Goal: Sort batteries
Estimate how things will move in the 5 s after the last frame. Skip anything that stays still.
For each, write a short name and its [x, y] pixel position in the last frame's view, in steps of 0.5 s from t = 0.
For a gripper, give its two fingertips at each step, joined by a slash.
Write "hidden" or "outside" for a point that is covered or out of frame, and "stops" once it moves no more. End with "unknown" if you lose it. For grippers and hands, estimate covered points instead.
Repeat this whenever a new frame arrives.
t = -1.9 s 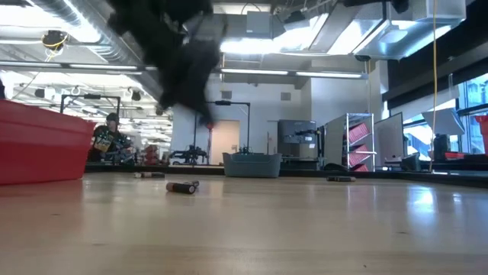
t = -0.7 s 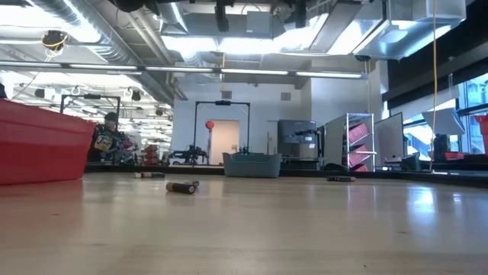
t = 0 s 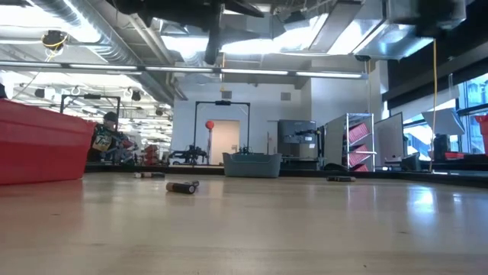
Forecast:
robot's left gripper: [258, 33]/[262, 15] [252, 22]/outside [249, 0]/outside [252, 13]/outside outside [194, 64]/[191, 51] [194, 159]/[171, 161] [193, 190]/[182, 192] [233, 115]/[233, 114] outside outside
robot's right gripper: [412, 30]/[412, 33] outside outside outside outside [440, 28]/[440, 42] outside outside outside/[329, 7] outside outside

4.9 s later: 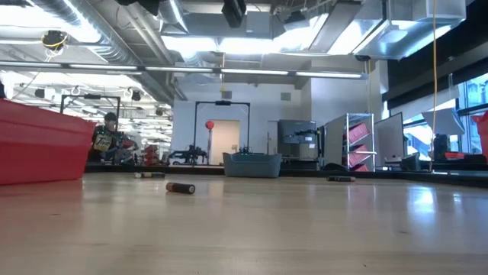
robot's left gripper: outside outside outside outside outside outside [241, 41]/[237, 14] [243, 48]/[241, 23] [238, 54]/[235, 30] [132, 123]/[111, 114] [171, 181]/[153, 182]

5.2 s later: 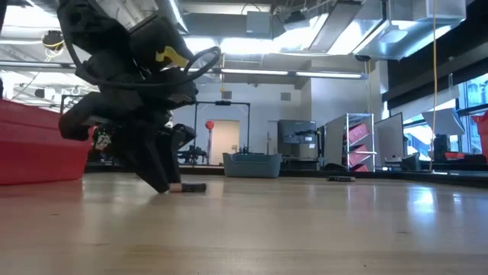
black and copper battery: [188, 188] [201, 188] [216, 186] [225, 186] [393, 184] [486, 195] [486, 195] [486, 195] [482, 197] [477, 199] [478, 201]
robot's left gripper: [169, 202]/[158, 204] [187, 191]/[180, 188] [197, 199]/[194, 200] [207, 193]/[208, 193] [215, 115]/[215, 115] [214, 89]/[214, 89] [211, 93]/[211, 93] stops
robot's right gripper: outside outside outside outside outside/[303, 23] [321, 74]/[329, 90] [433, 161]/[435, 160] [483, 176]/[482, 176] [471, 197]/[470, 197] [467, 175]/[462, 176] [460, 207]/[462, 206]

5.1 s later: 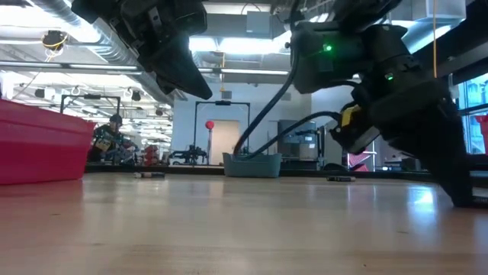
robot's left gripper: [209, 95]/[209, 95] [209, 95]/[209, 95] [206, 97]/[206, 97] [207, 97]/[207, 97] [207, 97]/[207, 97] [207, 97]/[207, 97] [215, 95]/[215, 95] [222, 105]/[222, 105] [221, 110]/[222, 110] stops
robot's right gripper: [474, 211]/[473, 209] outside [484, 44]/[481, 47] outside outside outside [415, 16]/[425, 29] [356, 118]/[358, 122] [350, 172]/[343, 171] [352, 180]/[345, 177] [362, 176]/[354, 175]

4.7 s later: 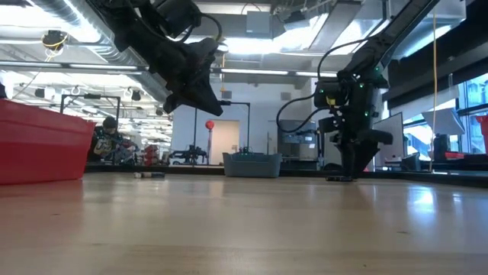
black battery: [343, 180] [354, 180] [361, 174] [374, 147] hidden hidden hidden hidden hidden hidden hidden
robot's left gripper: [220, 113]/[220, 113] [221, 113]/[221, 113] [221, 113]/[221, 113] [221, 113]/[221, 113] [221, 109]/[221, 109] [221, 105]/[221, 105] [221, 104]/[221, 104] [221, 104]/[221, 104] [222, 102]/[222, 102] [226, 101]/[226, 101] [229, 102]/[229, 102]
robot's right gripper: [352, 179]/[345, 177] [365, 172]/[357, 172] [362, 189]/[361, 189] [382, 130]/[381, 131] outside outside outside outside outside [405, 61]/[412, 66] [326, 100]/[330, 103]

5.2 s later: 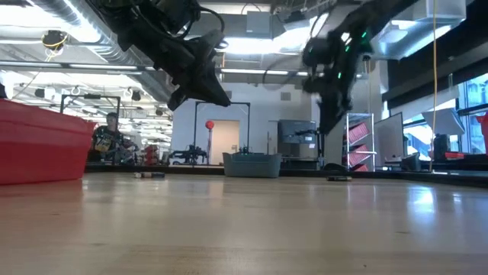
black and copper battery: [341, 179] [341, 179] [341, 179] [343, 179] [346, 180] [350, 180] [353, 181] [346, 134] hidden hidden hidden
robot's left gripper: [228, 103]/[228, 103] [228, 102]/[228, 102] [227, 103]/[227, 103] [228, 101]/[228, 101] [229, 100]/[229, 100] [229, 100]/[229, 100] [229, 100]/[229, 100] [227, 73]/[227, 73] [213, 63]/[213, 63] stops
robot's right gripper: [320, 133]/[323, 134] [352, 172]/[346, 171] [351, 179]/[347, 177] [361, 184]/[355, 183] [363, 175]/[358, 174] [347, 177]/[342, 176] [354, 191]/[353, 191] [356, 114]/[356, 114] outside outside outside

